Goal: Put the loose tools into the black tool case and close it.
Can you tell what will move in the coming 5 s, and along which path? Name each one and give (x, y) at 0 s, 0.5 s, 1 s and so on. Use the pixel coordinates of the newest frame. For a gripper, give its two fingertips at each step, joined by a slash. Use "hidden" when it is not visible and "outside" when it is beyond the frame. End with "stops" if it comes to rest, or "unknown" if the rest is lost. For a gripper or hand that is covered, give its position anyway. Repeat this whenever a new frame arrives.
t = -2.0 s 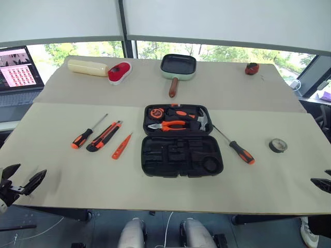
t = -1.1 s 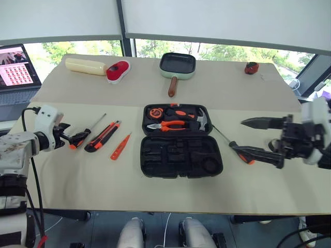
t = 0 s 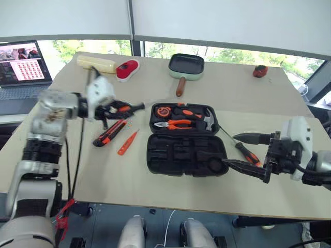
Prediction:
black and orange screwdriver: (137, 107) (172, 137) stops
black and orange screwdriver: (243, 149) (243, 149) (243, 149) (243, 149) (243, 149) (243, 149) (239, 148) (224, 145) (209, 142) (194, 144) (197, 143)
left gripper: (131, 105)/(133, 113) (165, 134)/(164, 141) (170, 132)/(169, 137) (176, 129)/(174, 133) (179, 137)/(178, 141) (183, 131)/(182, 136) (166, 124)/(166, 145) (160, 127)/(161, 149) (154, 130)/(156, 153) (150, 134)/(152, 159) (150, 133)/(153, 157)
right gripper: (233, 137)/(221, 160) (242, 142)/(228, 162) (241, 141)/(226, 161) (239, 141)/(225, 161) (239, 141)/(225, 161) (261, 149)/(242, 163) (288, 164)/(265, 172) (258, 155)/(244, 164) (229, 146)/(224, 156) (203, 142)/(205, 151) (201, 140)/(202, 148)

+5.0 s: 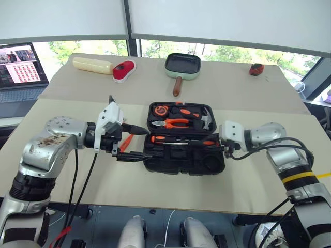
orange voltage tester pen: (126, 144) (126, 144) (126, 144) (126, 144) (126, 144) (126, 144) (126, 144) (126, 142) (126, 135) (142, 136) (166, 147)
left gripper: (150, 133)/(153, 157) (154, 129)/(157, 153) (146, 130)/(152, 152) (138, 130)/(146, 151) (114, 134)/(127, 150) (84, 153)/(103, 164) (111, 135)/(127, 148) (118, 136)/(128, 146) (123, 134)/(127, 138) (139, 134)/(140, 139) (161, 144)/(160, 150)
right gripper: (201, 140)/(202, 148) (200, 133)/(198, 152) (197, 132)/(195, 146) (194, 131)/(192, 140) (192, 127)/(189, 137) (195, 129)/(186, 151) (196, 135)/(185, 156) (197, 138)/(184, 157) (203, 137)/(188, 156) (210, 141)/(195, 159) (214, 144)/(197, 161)

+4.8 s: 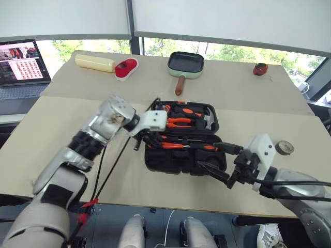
orange and black utility knife: hidden hidden hidden (109, 133) (109, 133) (109, 133) hidden (111, 133) (111, 133) (132, 122) (158, 134)
left gripper: (162, 143)/(160, 148) (161, 146)/(159, 151) (162, 146)/(160, 153) (163, 134)/(162, 140) (164, 137)/(163, 142) (165, 139)/(164, 143) (150, 129)/(150, 134) (104, 130)/(116, 141) (96, 131)/(109, 142) (123, 121)/(130, 132) (147, 132)/(149, 143)
right gripper: (213, 144)/(197, 162) (215, 145)/(198, 161) (214, 145)/(196, 161) (214, 146)/(196, 161) (214, 145)/(197, 161) (214, 145)/(197, 160) (208, 142)/(194, 159) (195, 139)/(185, 159) (190, 140)/(180, 162) (200, 145)/(188, 166) (210, 152)/(197, 172)

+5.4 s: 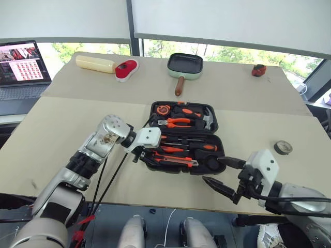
left gripper: (160, 155)/(159, 165) (170, 149)/(167, 165) (168, 146)/(165, 156) (167, 154)/(165, 158) (169, 146)/(168, 151) (173, 132)/(172, 147) (176, 132)/(174, 158) (173, 134)/(171, 161) (173, 133)/(172, 161) (173, 132)/(173, 159) (173, 131)/(175, 157)
right gripper: (217, 159)/(202, 177) (217, 159)/(202, 176) (216, 157)/(201, 175) (216, 157)/(200, 175) (245, 163)/(226, 177) (295, 162)/(272, 171) (298, 148)/(276, 156) (284, 149)/(267, 159) (276, 150)/(263, 161) (270, 146)/(263, 153) (266, 144)/(263, 147)

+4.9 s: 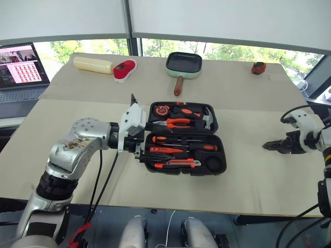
black tool case: (185, 139) (185, 139) (185, 139) (185, 139) (186, 139) (188, 140) (189, 142) (189, 143) (187, 143) (184, 153) (183, 156)
black and orange screwdriver: (172, 140) (172, 140) (172, 140) (172, 140) (173, 140) (176, 140) (177, 142) (176, 143) (175, 143) (171, 154) (170, 157)
black and orange screwdriver: (195, 147) (195, 147) (195, 147) (195, 147) (196, 147) (200, 147) (200, 149) (200, 151) (199, 151) (197, 162) (195, 165)
orange voltage tester pen: (168, 149) (168, 149) (168, 149) (168, 149) (169, 149) (171, 150) (171, 152) (171, 153) (170, 153) (165, 164) (164, 168)
orange and black utility knife: (176, 163) (176, 163) (176, 163) (176, 163) (179, 163) (180, 164) (180, 166) (179, 167) (178, 167) (174, 179) (174, 184)
roll of black tape: (281, 146) (281, 146) (267, 145) (221, 154) (215, 156) (221, 163) (220, 167) (218, 171) (217, 169) (216, 181) (215, 185)
left gripper: (173, 131)/(175, 158) (173, 131)/(175, 157) (171, 133)/(173, 160) (164, 142)/(164, 169) (159, 137)/(159, 164) (165, 132)/(165, 158) (155, 133)/(157, 152) (136, 136)/(139, 143) (147, 147)/(146, 152) (138, 160)/(137, 164) (135, 156)/(134, 159)
right gripper: (265, 144)/(262, 147) (269, 144)/(266, 147) (262, 144)/(259, 149) (217, 155)/(215, 161) (212, 159)/(209, 166) (221, 164)/(218, 171) (230, 160)/(228, 166) (245, 152)/(244, 155) (227, 152)/(227, 157) (232, 164)/(231, 167) (239, 160)/(238, 162)

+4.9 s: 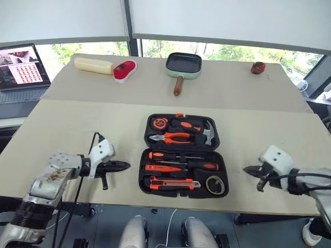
black tool case: (183, 156) (183, 156) (184, 156) (183, 150) (183, 138) (180, 151) (180, 163) (183, 163) (190, 157) stops
black and orange screwdriver: (170, 157) (170, 157) (170, 157) (170, 154) (169, 146) (167, 146) hidden hidden hidden hidden hidden
black and orange screwdriver: (195, 165) (195, 165) (195, 165) (195, 162) (192, 154) (190, 155) hidden hidden hidden hidden hidden
orange voltage tester pen: (164, 168) (164, 168) (164, 168) (164, 165) (162, 157) (159, 154) hidden hidden hidden hidden hidden
orange and black utility knife: (174, 184) (174, 184) (174, 184) (173, 180) (171, 171) (166, 167) hidden hidden hidden hidden hidden
roll of black tape: (215, 185) (215, 185) (215, 185) (214, 182) (210, 174) (207, 173) hidden hidden hidden hidden hidden
left gripper: (130, 164)/(130, 167) (152, 125)/(152, 128) (149, 127)/(148, 130) (147, 123)/(146, 127) (143, 115)/(144, 119) (134, 129)/(139, 134) (110, 130)/(118, 139) (153, 137)/(153, 140) (159, 153)/(158, 156) (183, 154)/(181, 158) (182, 153)/(180, 157)
right gripper: (244, 168)/(243, 170) (218, 128)/(217, 130) (215, 128)/(215, 132) (218, 124)/(218, 128) (225, 118)/(224, 122) (228, 144)/(224, 147) (226, 208)/(225, 213) (208, 191)/(207, 194) (219, 165)/(218, 167) (222, 172)/(221, 174) (210, 173)/(209, 176)

